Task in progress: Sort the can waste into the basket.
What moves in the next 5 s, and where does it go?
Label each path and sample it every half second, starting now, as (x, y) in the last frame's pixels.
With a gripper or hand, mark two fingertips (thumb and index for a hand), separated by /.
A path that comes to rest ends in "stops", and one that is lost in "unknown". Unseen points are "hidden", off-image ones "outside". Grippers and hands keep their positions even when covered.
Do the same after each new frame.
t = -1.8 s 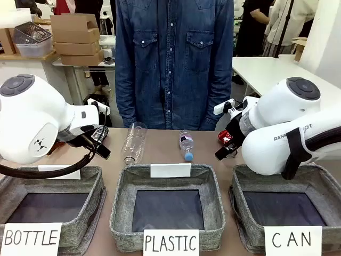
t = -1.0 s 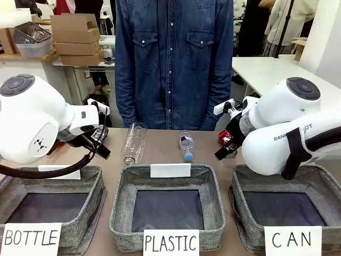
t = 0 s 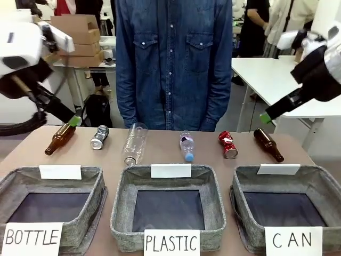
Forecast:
large clear plastic bottle: (134, 143) (134, 143) (134, 143) (134, 143) (134, 143) (134, 144) (143, 126) (157, 70) (162, 67) (168, 153) (169, 201)
hand on the left: outside outside outside outside (151, 111)/(149, 118) (150, 126)/(140, 130) (149, 108)/(135, 125) (141, 71)/(147, 87) (141, 71)/(151, 87) (161, 128)/(164, 140) (170, 179)/(166, 191)
robot's left gripper: (73, 121)/(52, 102) (75, 129)/(62, 119) (5, 81)/(19, 102) outside outside stops
robot's right gripper: (285, 106)/(263, 116) (277, 112)/(260, 113) (303, 117)/(307, 89) (321, 118)/(323, 84) (317, 120)/(322, 84) (295, 115)/(277, 96) (293, 118)/(269, 106) (273, 123)/(248, 115) (244, 135)/(223, 129) (236, 147)/(216, 145) (229, 149)/(224, 148)

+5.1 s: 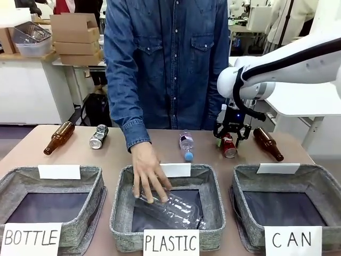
crushed red can: (228, 145) (228, 145) (239, 136) (264, 138) (297, 150) (304, 171) (293, 198) (289, 209) stops
brown glass bottle: (267, 143) (267, 143) (267, 143) (267, 143) (267, 143) (267, 143) (267, 143) (265, 144) (232, 120) (185, 76) (179, 54)
hand on the left: (170, 188)/(165, 201) (149, 126)/(148, 132) outside outside outside outside outside outside outside outside (157, 102)/(153, 109)
hand on the right: outside outside outside outside outside outside (249, 126)/(263, 130) (250, 135)/(266, 137) (227, 116)/(232, 123) (188, 68)/(174, 81) (187, 53)/(167, 60)
robot's right gripper: (229, 148)/(225, 148) (232, 149)/(223, 148) (234, 146)/(226, 145) (283, 129)/(274, 129) (317, 153)/(316, 157) (313, 154)/(313, 163) (312, 153)/(312, 164) (308, 149)/(306, 158) (316, 124)/(325, 100) (310, 101)/(331, 64) (314, 107)/(333, 71)

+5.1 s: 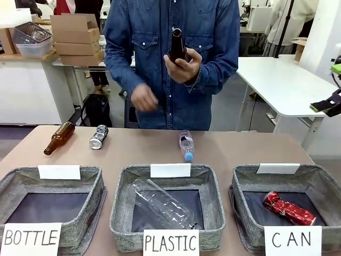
small plastic bottle with blue cap: (186, 145) (186, 145) (186, 145) (186, 145) (186, 145) (186, 145) (186, 145) (186, 145) (186, 145) (187, 145) (184, 119)
brown glass bottle: (177, 50) (135, 99) (93, 149) (50, 198) (42, 207) (34, 207) (36, 207) (32, 207) stops
hand on the left: (157, 102)/(153, 109) (126, 131)/(114, 141) (94, 161)/(75, 173) (62, 190)/(36, 205) (65, 182)/(37, 194) (141, 113)/(138, 118) outside outside outside outside outside
hand on the right: (187, 50)/(165, 56) (192, 77)/(179, 82) (197, 103)/(192, 107) (202, 130)/(206, 133) (200, 130)/(205, 133) outside outside outside (186, 126)/(189, 132) (179, 127)/(183, 134) (181, 114)/(179, 122)
robot's left gripper: outside outside (9, 57)/(17, 86) outside outside outside (35, 81)/(25, 102) (86, 122)/(67, 125) (103, 127)/(85, 126) (108, 137)/(91, 136) (105, 141)/(97, 140)

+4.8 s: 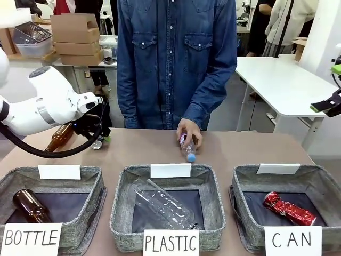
crushed black and silver can: (99, 137) (99, 137) (100, 136) (93, 133) (54, 121) (43, 120) (75, 135) (108, 150) (187, 153) (258, 163) (284, 173)
small plastic bottle with blue cap: (188, 146) (178, 79) (175, 83) (177, 113) (190, 175) (197, 212) (195, 211) (193, 211) stops
hand on the right: (178, 140)/(185, 146) (185, 76)/(169, 85) (182, 75)/(171, 93) (179, 101)/(179, 126) (181, 166)/(191, 187) (184, 195)/(199, 211) (188, 168)/(200, 180) (192, 141)/(200, 149) (195, 131)/(200, 136) outside outside
robot's left gripper: (108, 141)/(91, 139) (107, 139)/(95, 137) (102, 140)/(95, 138) (108, 136)/(101, 135) (70, 109)/(64, 109) (11, 137)/(19, 131) (7, 148)/(17, 140) (46, 151)/(52, 141) (207, 174)/(206, 161) (267, 168)/(261, 159) (286, 177)/(279, 169)
robot's right gripper: (315, 108)/(334, 71) (315, 108)/(334, 71) (315, 108)/(334, 71) (315, 108)/(334, 71) (315, 107)/(334, 71) (315, 107)/(334, 71) (315, 107)/(334, 71) (318, 109)/(337, 72) outside outside outside

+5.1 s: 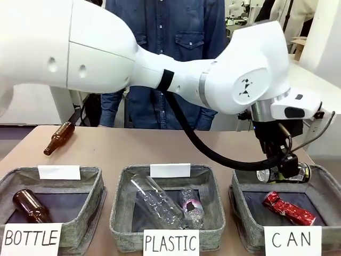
crushed red can: (289, 209) (289, 210) (296, 207) stops
crushed black and silver can: (283, 173) (279, 185) (272, 205) stops
brown glass bottle: (60, 138) (60, 138) (109, 128) (131, 89) (154, 50) (115, 105) (62, 182) (64, 205) (59, 203) stops
hand on the left: (109, 133)/(103, 138) (70, 133)/(48, 135) (118, 127)/(102, 137) (132, 89)/(130, 96) (145, 50)/(159, 54) (114, 100)/(116, 107) (71, 171)/(55, 184) (73, 195)/(65, 211) (101, 138)/(94, 141) (125, 130)/(120, 136) outside
robot's left gripper: (286, 180)/(279, 171) (294, 185)/(278, 163) (292, 185)/(276, 163) (285, 168)/(266, 146) (189, 138)/(170, 118) (34, 125)/(27, 132) outside outside outside outside (95, 118)/(82, 135)
robot's right gripper: outside outside outside outside outside (307, 125)/(321, 90) stops

